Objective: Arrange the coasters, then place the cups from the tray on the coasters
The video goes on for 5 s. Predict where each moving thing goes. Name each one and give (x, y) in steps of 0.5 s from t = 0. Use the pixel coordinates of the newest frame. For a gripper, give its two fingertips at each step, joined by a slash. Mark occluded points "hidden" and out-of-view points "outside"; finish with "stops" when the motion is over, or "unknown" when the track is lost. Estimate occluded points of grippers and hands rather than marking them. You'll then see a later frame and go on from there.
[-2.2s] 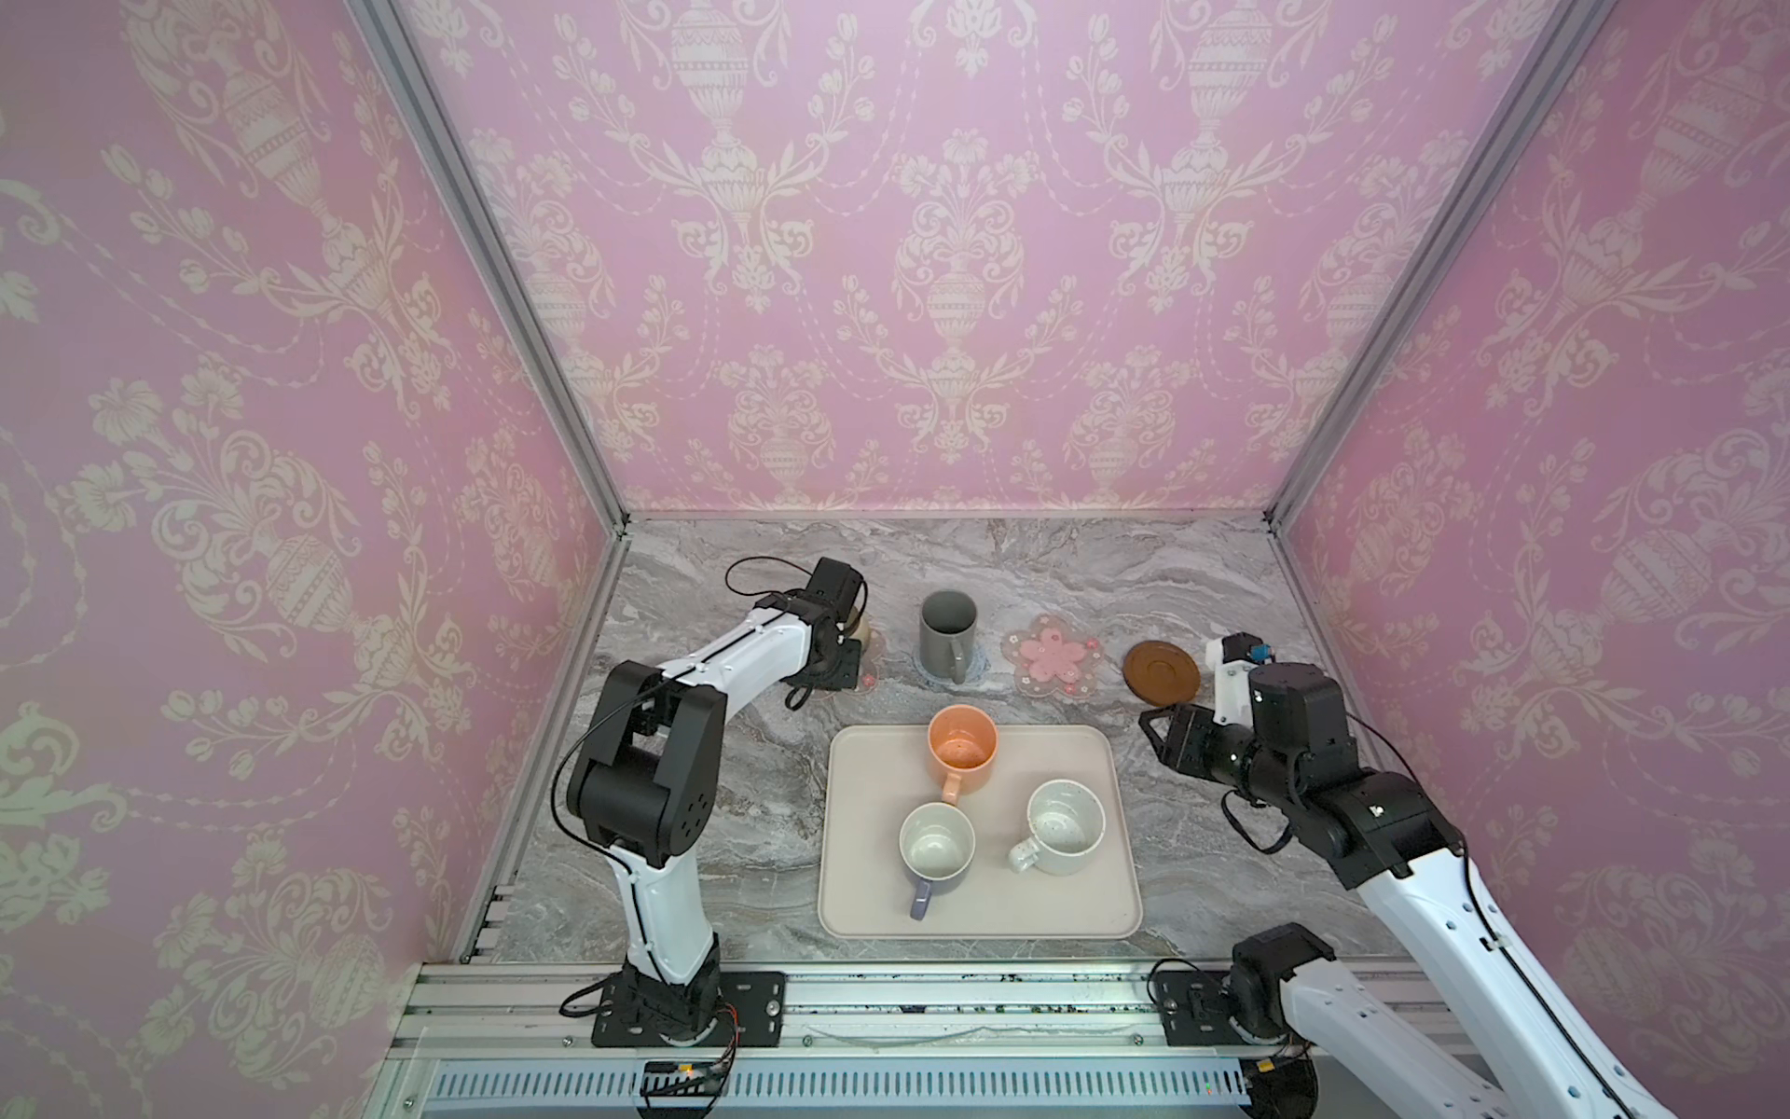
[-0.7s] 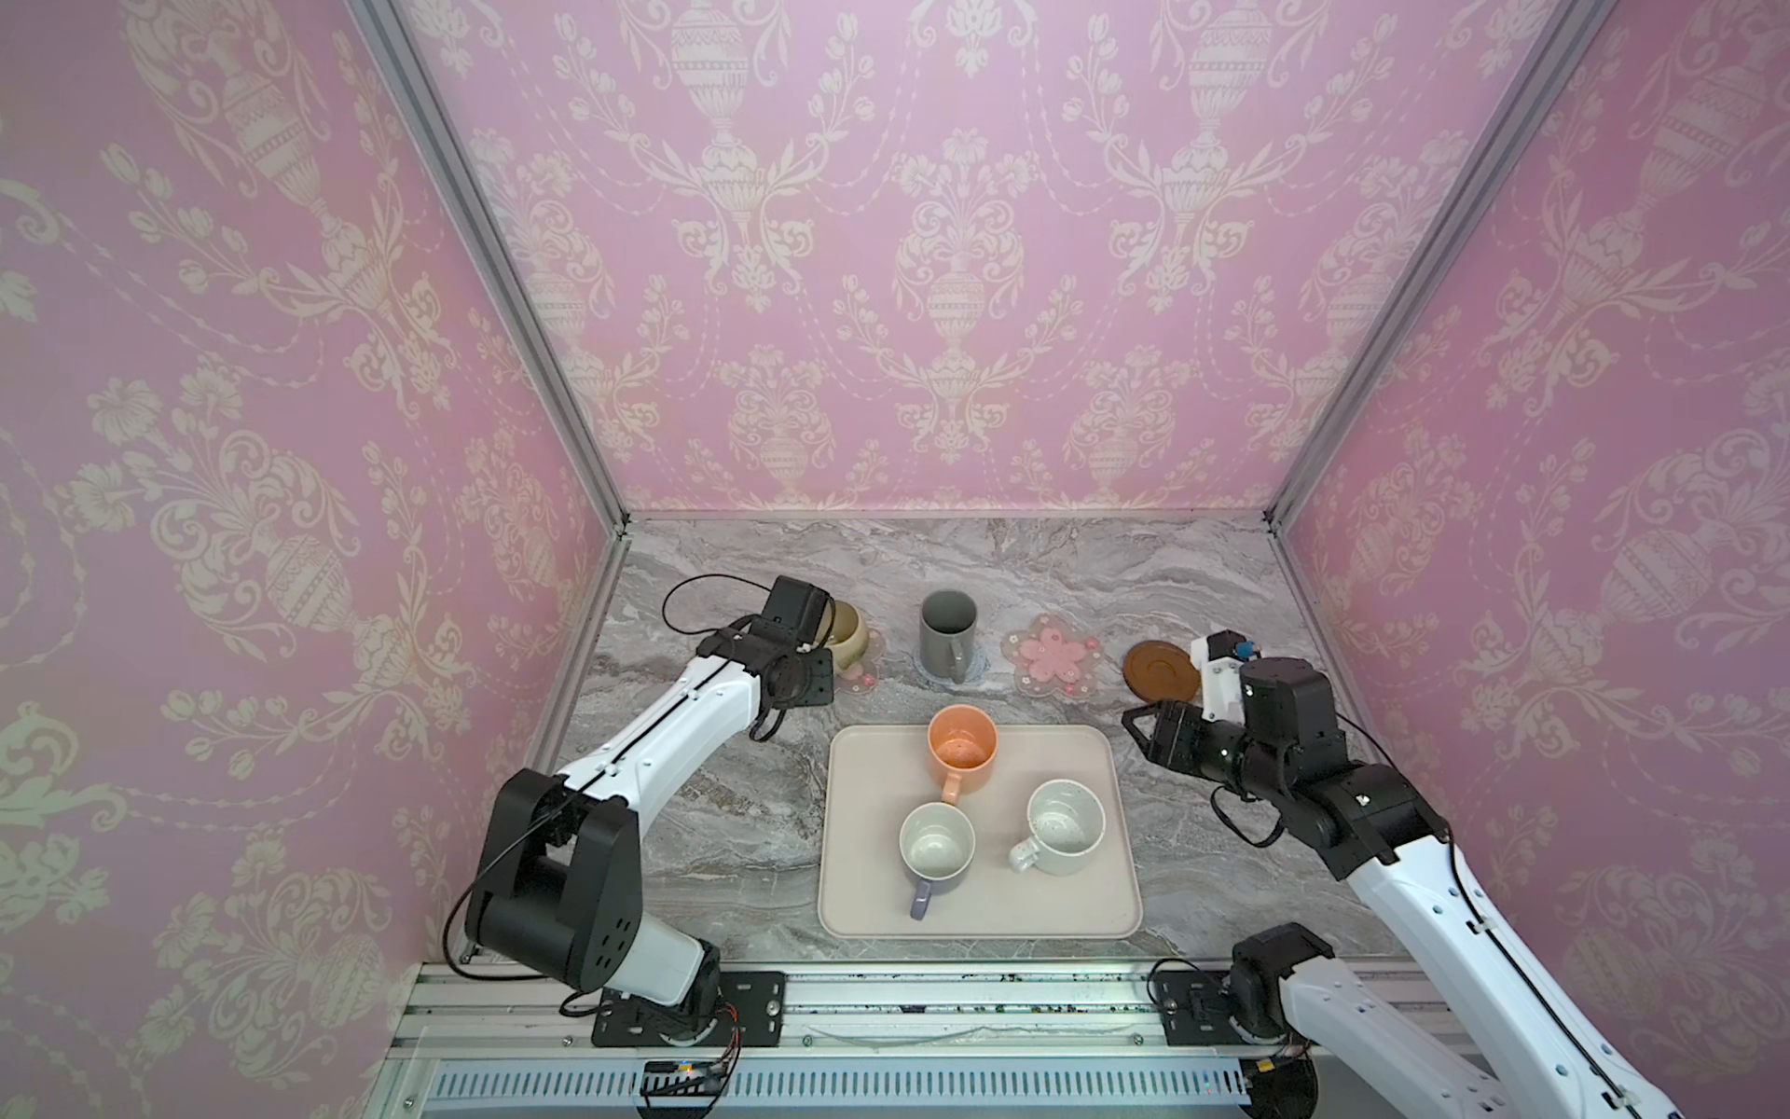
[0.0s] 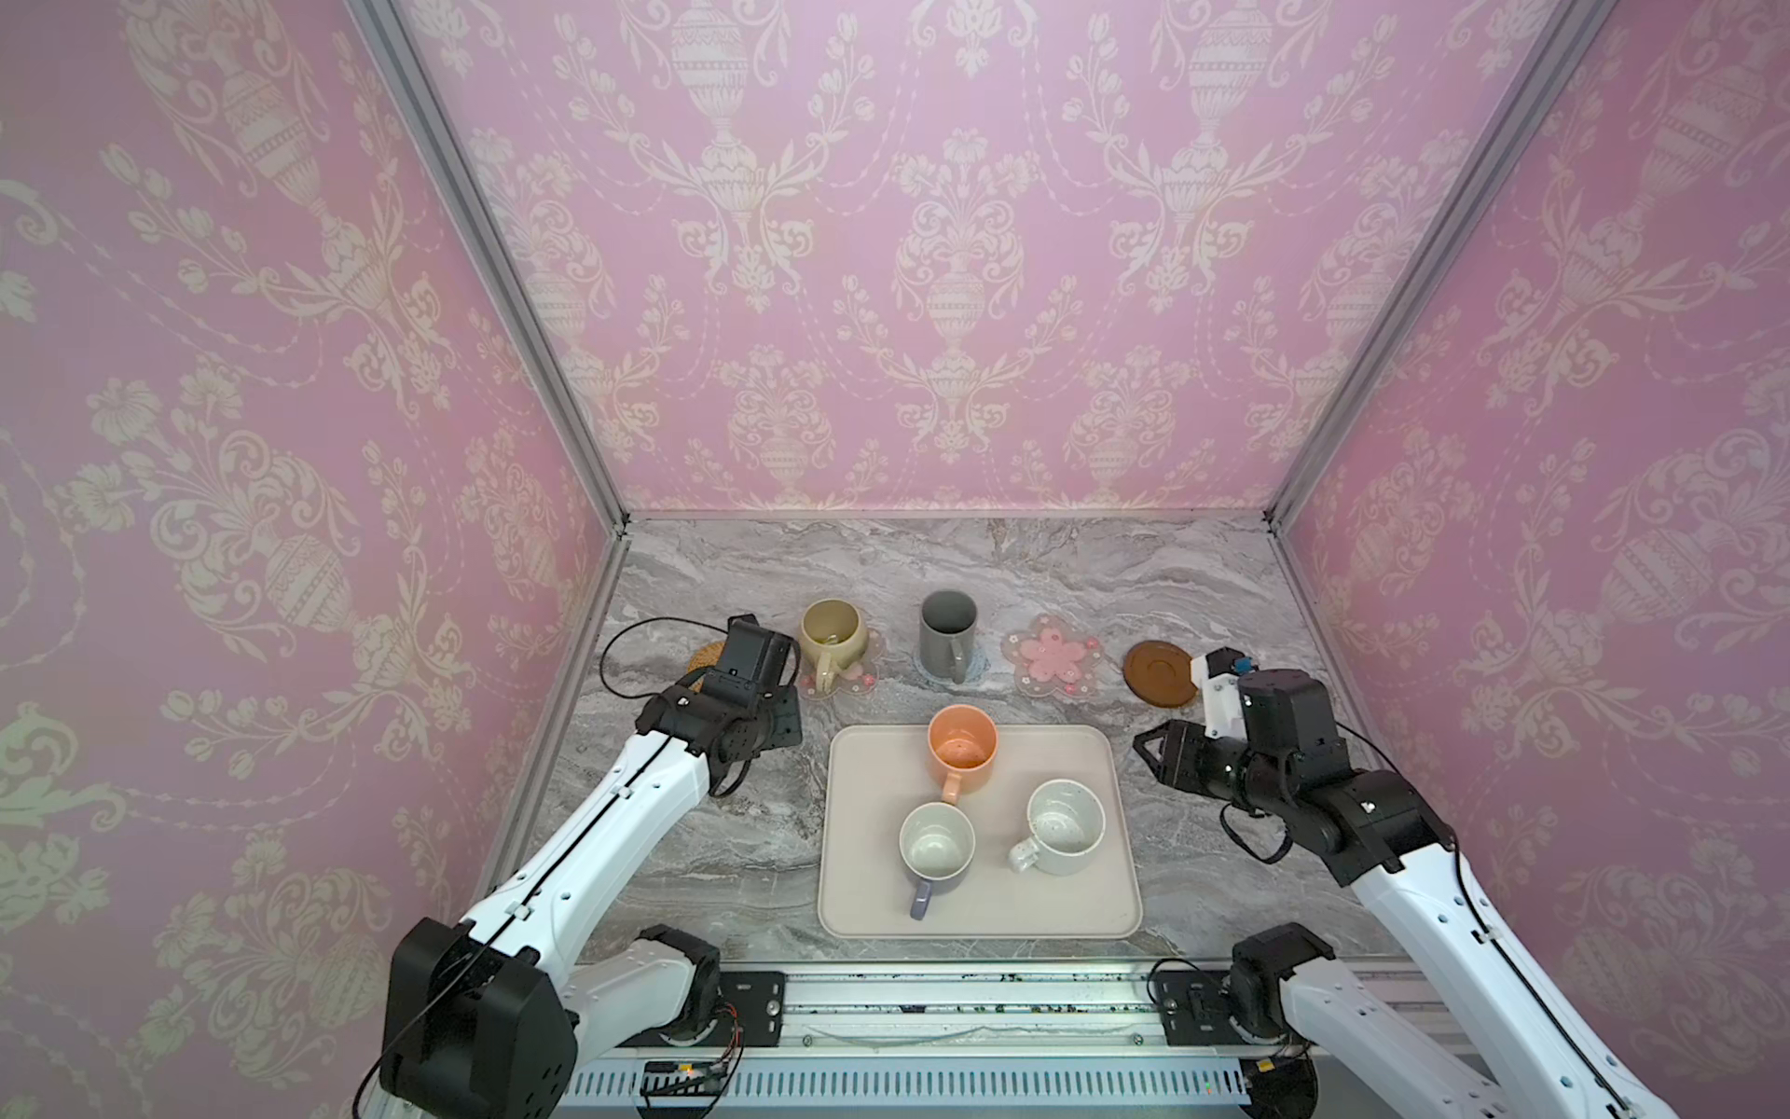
robot's right gripper: (1136, 741)/(1159, 747) (1114, 767)/(1115, 767) (1029, 795)/(1030, 795) (1008, 817)/(1008, 816) (1007, 829)/(1008, 829) (1008, 844)/(1008, 843) (1021, 854)/(1021, 854) (1048, 865)/(1049, 865) (1076, 862)/(1076, 862) (1081, 885)/(1081, 885) (1082, 893)/(1083, 892)

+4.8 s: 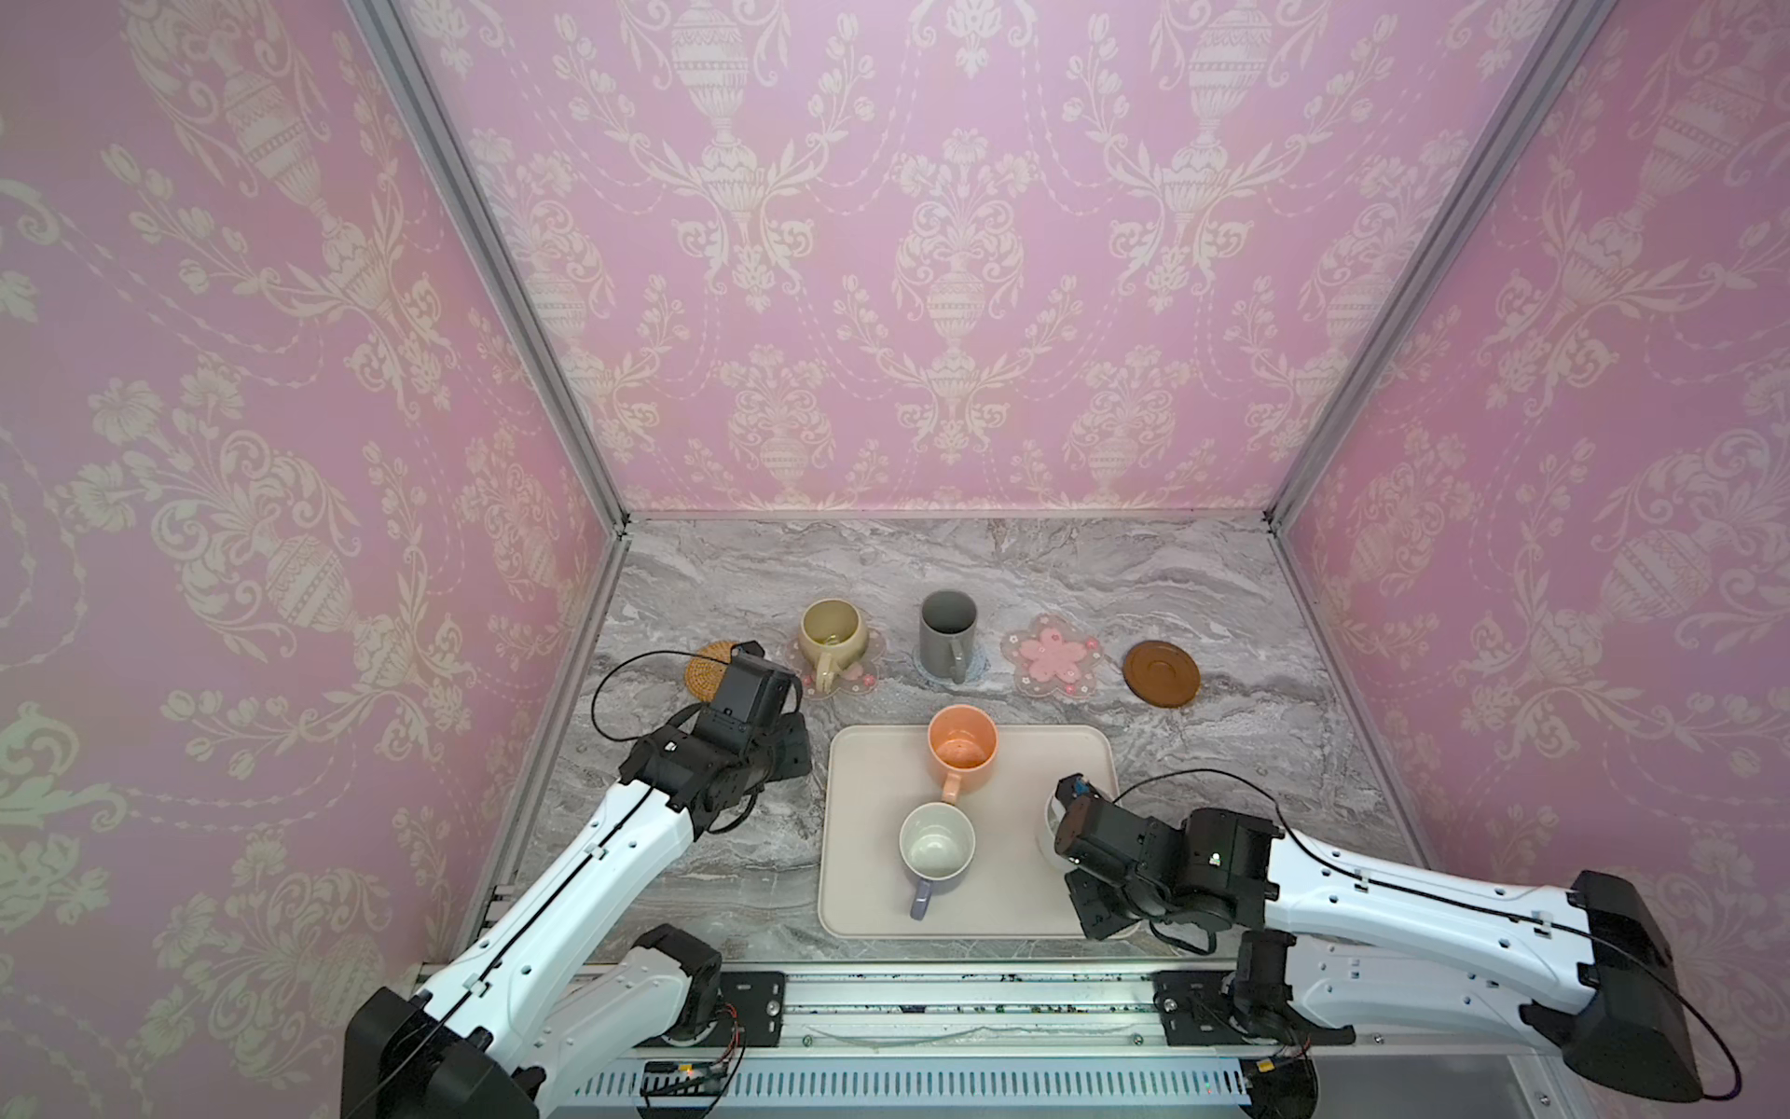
robot's right gripper: (1082, 895)/(1082, 895) (1098, 885)/(1098, 884) (1119, 874)/(1120, 874) (1115, 863)/(1115, 863) (1128, 849)/(1133, 849) (1164, 842)/(1183, 846) (1160, 828)/(1189, 836) (1136, 817)/(1161, 826) (1103, 817)/(1126, 822) (1124, 816)/(1143, 820) (1108, 854)/(1127, 854)

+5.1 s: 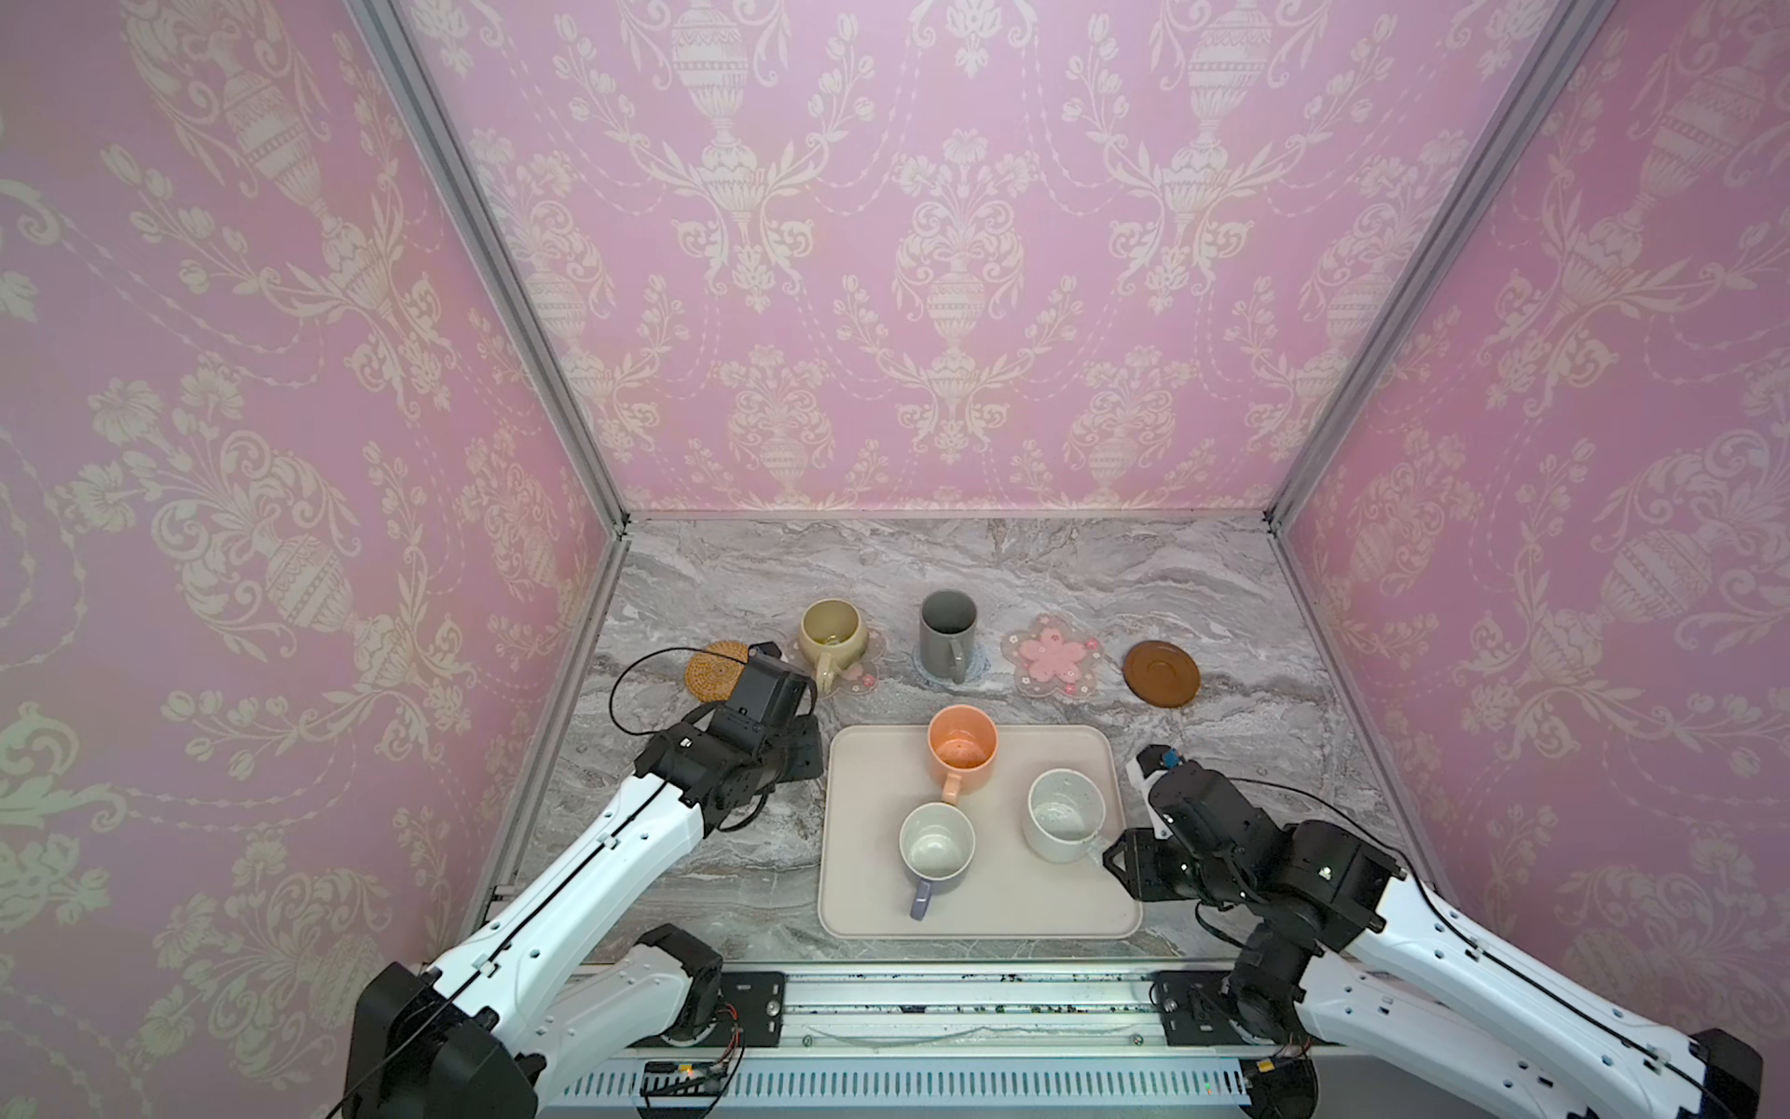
white mug: (1066, 817) (1060, 812) (1054, 803) (1052, 802) (1056, 789) (1082, 789) (1116, 748) (1152, 702) (1169, 674) (1175, 651) (1169, 645)
robot's right gripper: (1105, 860)/(1124, 859) (1094, 865)/(1113, 861) (1076, 850)/(1100, 845) (1069, 847)/(1092, 841) (1067, 836)/(1078, 833) (1095, 834)/(1107, 831) (1139, 794)/(1152, 793) (1160, 745)/(1172, 745) (1180, 707)/(1191, 707) (1179, 678)/(1190, 679) (1175, 677)/(1186, 677)

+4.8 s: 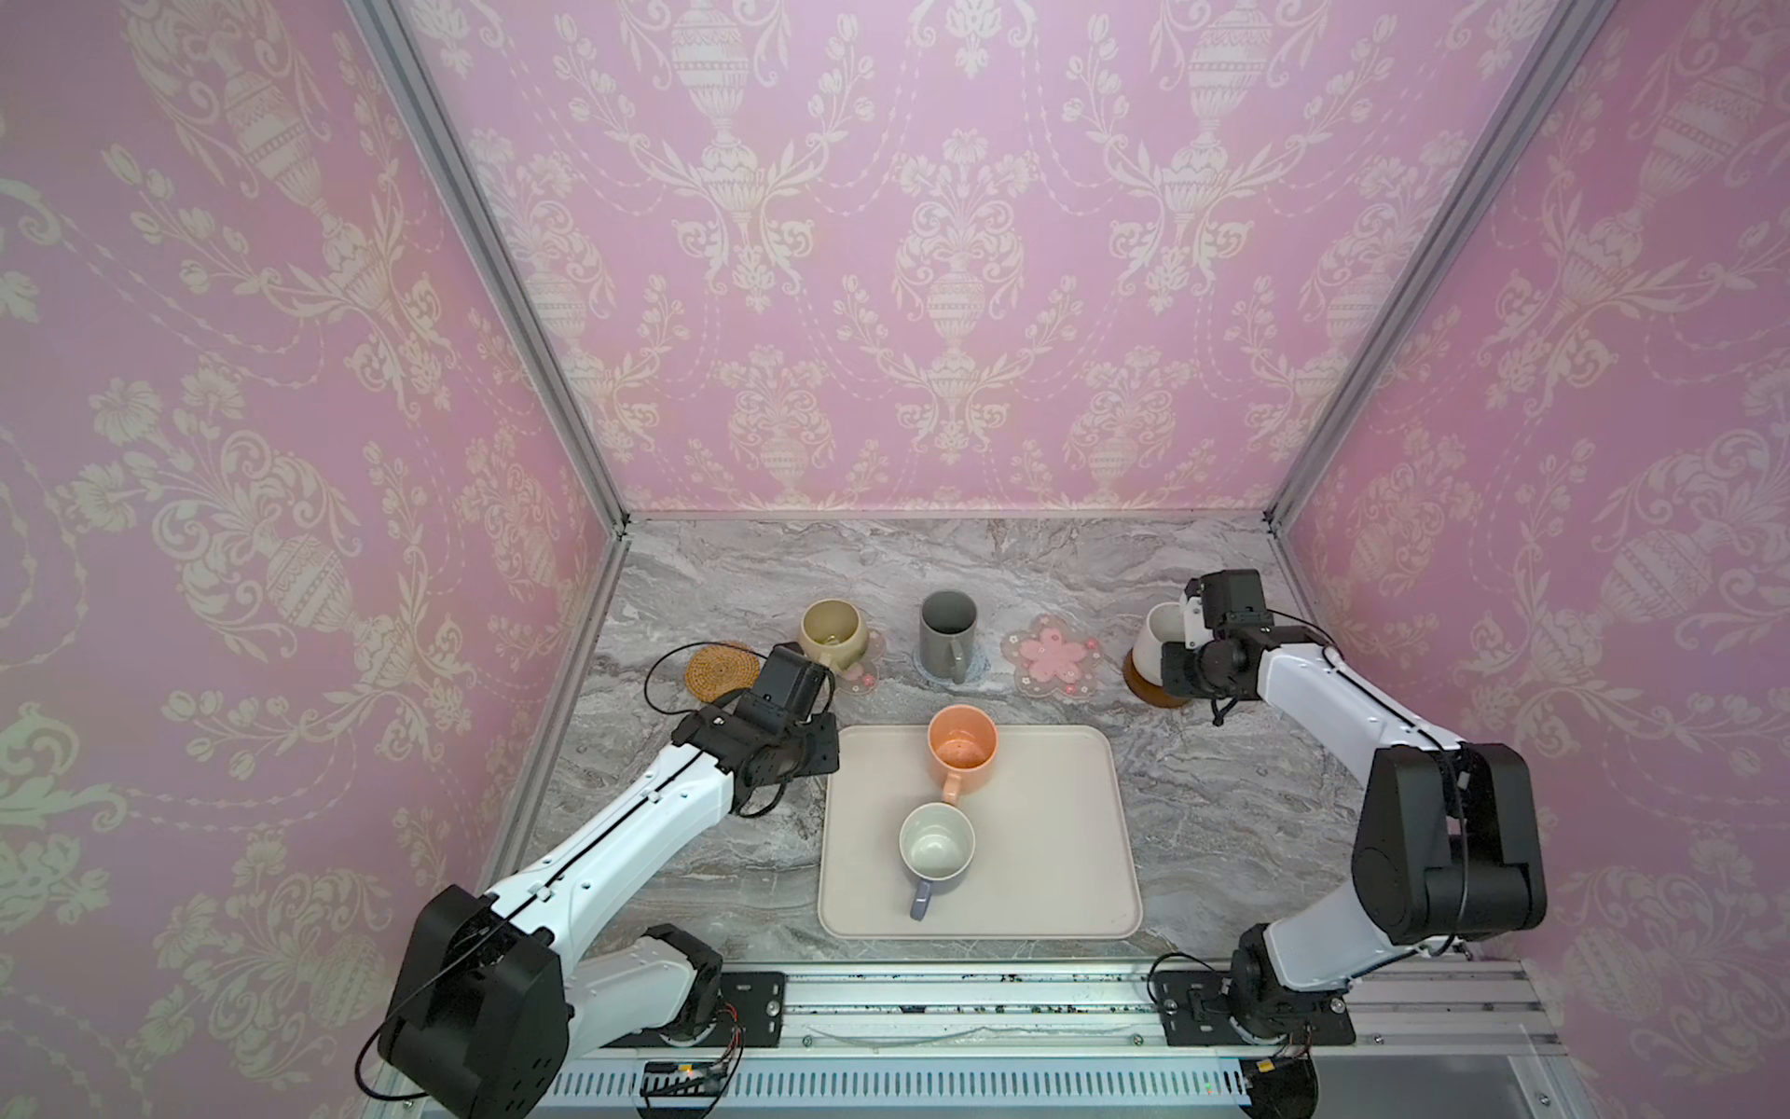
robot's right gripper: (1173, 674)/(1184, 675) (1177, 676)/(1188, 676) (1172, 680)/(1192, 680) (1184, 670)/(1213, 672) (1194, 688)/(1226, 691) (1184, 705)/(1201, 707) (1185, 699)/(1190, 700) (1192, 697)/(1195, 697) (1185, 677)/(1198, 679) (1166, 695)/(1168, 695) (1175, 696)/(1177, 696)

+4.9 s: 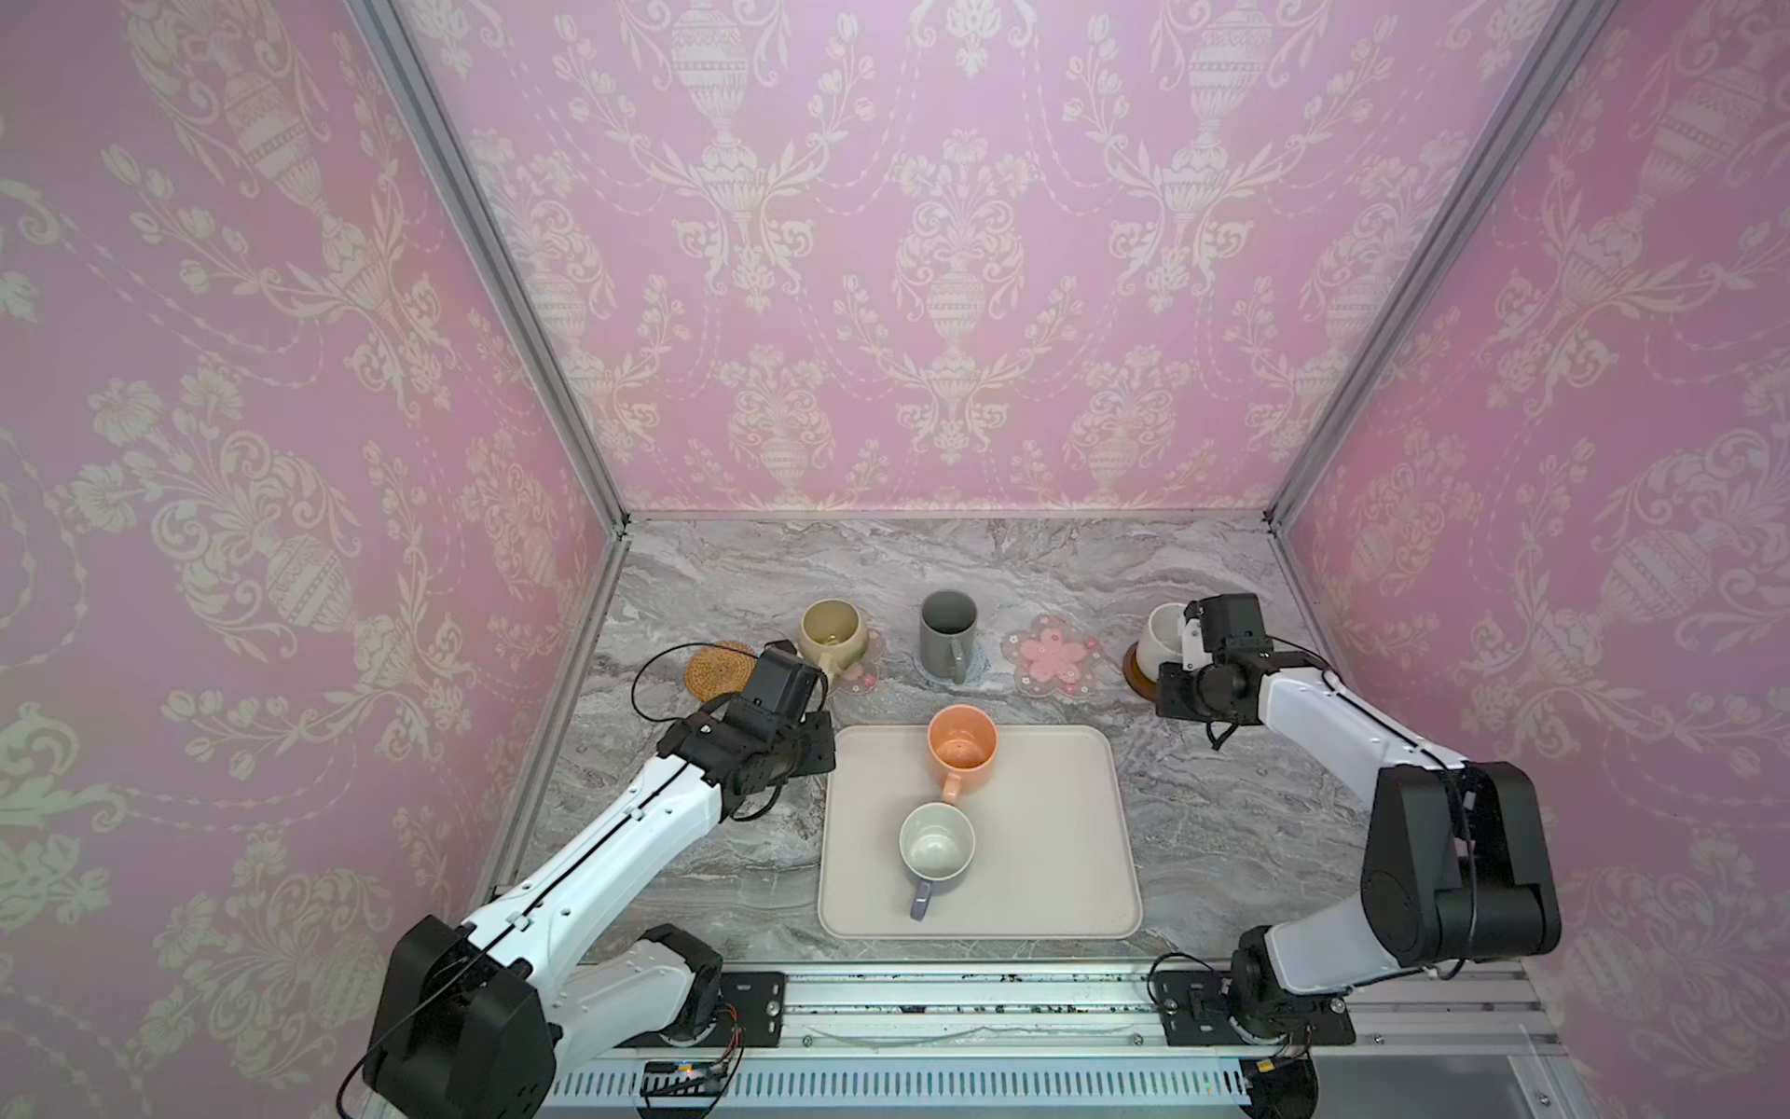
robot's left gripper: (798, 744)/(832, 740) (798, 745)/(831, 740) (799, 744)/(833, 740) (808, 749)/(841, 746) (828, 786)/(842, 786) (864, 861)/(866, 861) (911, 925)/(912, 926) (971, 924)/(972, 925) (914, 894)/(915, 894) (868, 881)/(870, 882) (836, 875)/(868, 893)
robot's right gripper: (1169, 698)/(1170, 698) (1185, 696)/(1187, 696) (1155, 669)/(1170, 670) (1118, 689)/(1136, 688) (1110, 720)/(1129, 718) (1112, 725)/(1132, 724) (1116, 737)/(1136, 735) stops

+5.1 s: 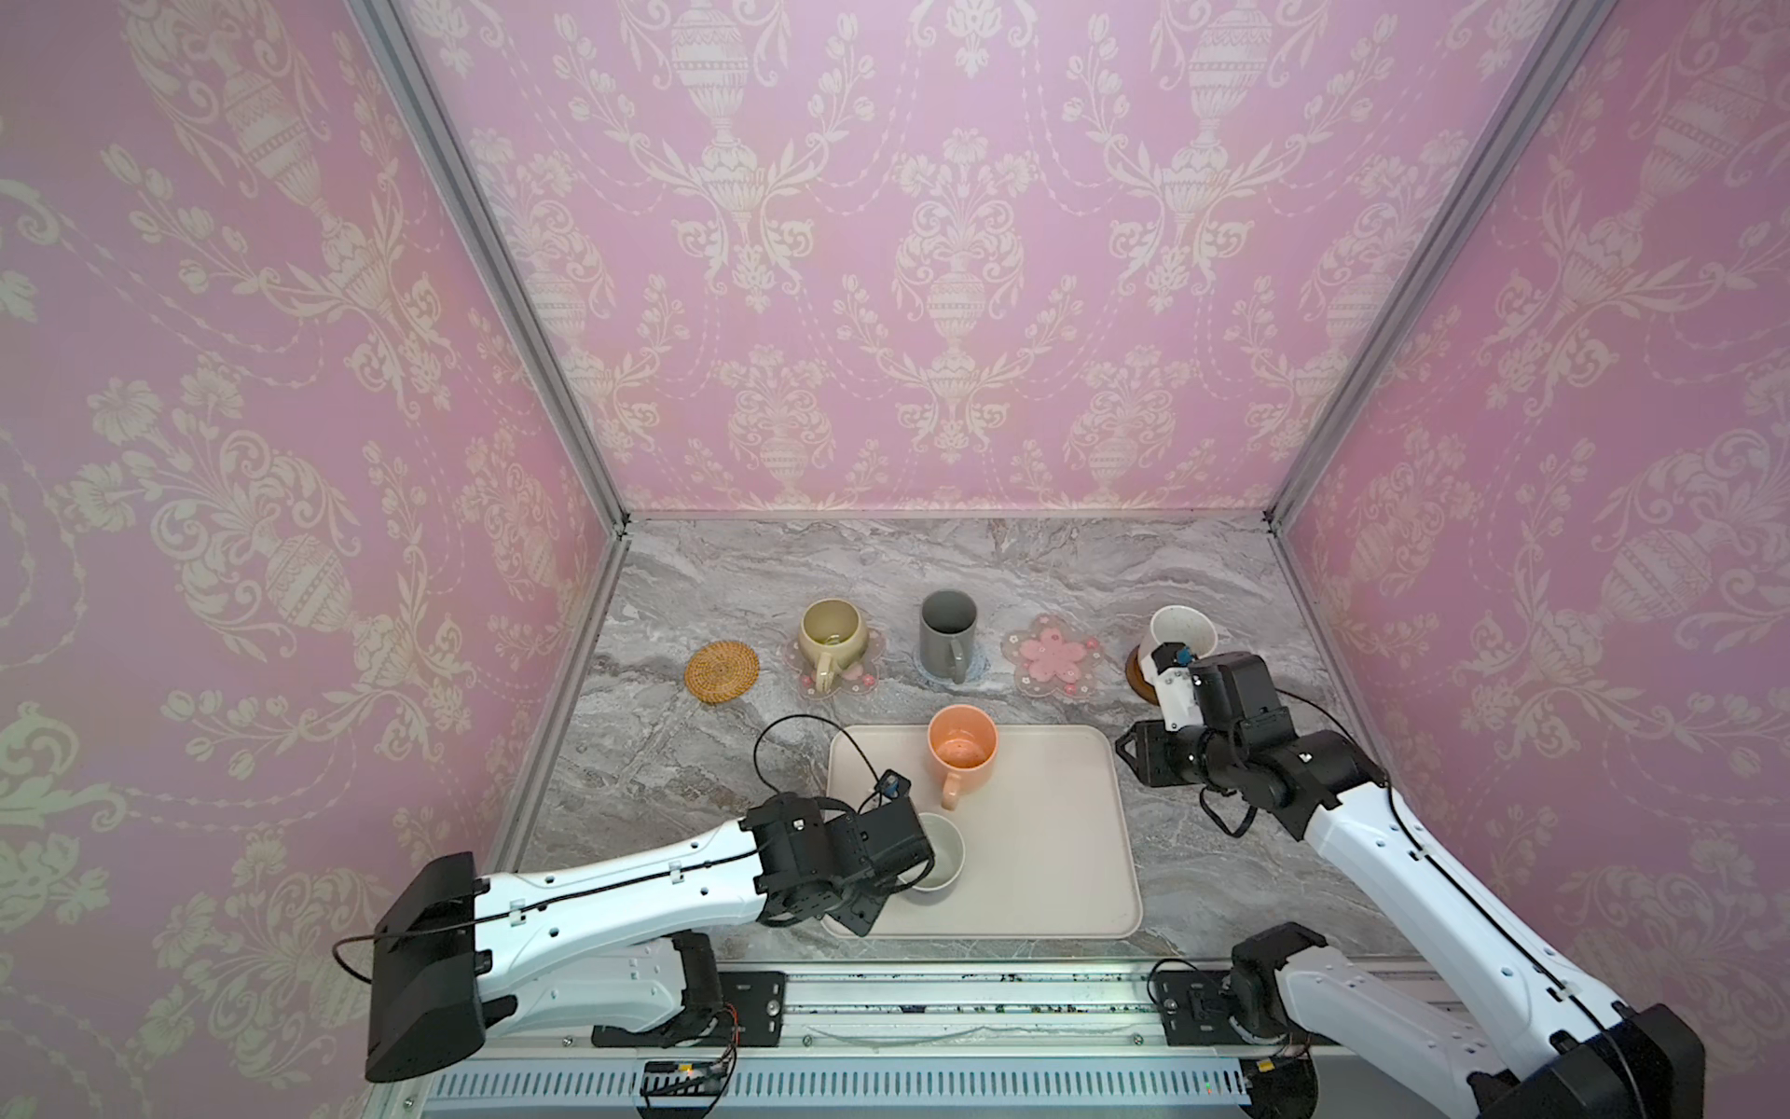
purple mug with white interior: (926, 856) (923, 853) (929, 839) (931, 832) (930, 827) (914, 822) (871, 799) hidden hidden hidden hidden
robot's left gripper: (838, 872)/(871, 893) (855, 862)/(885, 890) (877, 865)/(904, 892) (892, 869)/(908, 885) (898, 871)/(907, 880) (878, 871)/(887, 880) (845, 839)/(856, 844) (809, 821)/(821, 824) (785, 769)/(797, 771) (742, 753)/(754, 752) (720, 724)/(731, 722)

